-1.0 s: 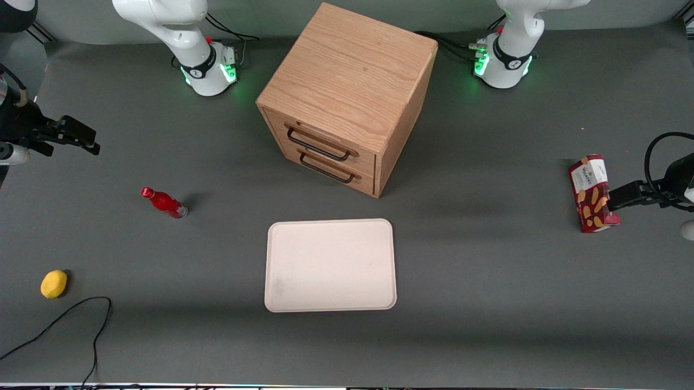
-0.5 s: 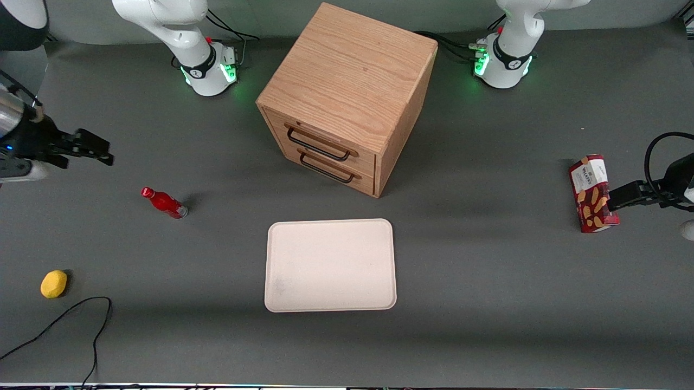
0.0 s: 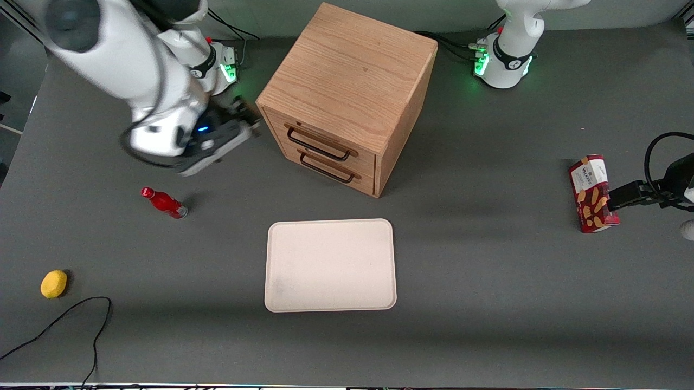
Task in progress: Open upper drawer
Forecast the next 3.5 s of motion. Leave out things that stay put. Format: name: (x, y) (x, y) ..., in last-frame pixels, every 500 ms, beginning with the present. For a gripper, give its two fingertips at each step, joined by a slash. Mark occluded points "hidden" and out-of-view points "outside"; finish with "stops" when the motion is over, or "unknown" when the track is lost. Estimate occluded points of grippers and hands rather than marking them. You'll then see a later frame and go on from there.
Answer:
upper wooden drawer with black handle: (337, 110) (337, 110) (337, 110) (337, 110) (333, 120) (316, 151) (304, 173) (301, 177)
gripper: (220, 157)/(256, 134) (280, 151)/(302, 120) (292, 168)/(312, 139) (295, 174)/(313, 145) (292, 188)/(310, 159) (267, 217)/(289, 189) (247, 245)/(269, 216) (214, 257)/(243, 227)

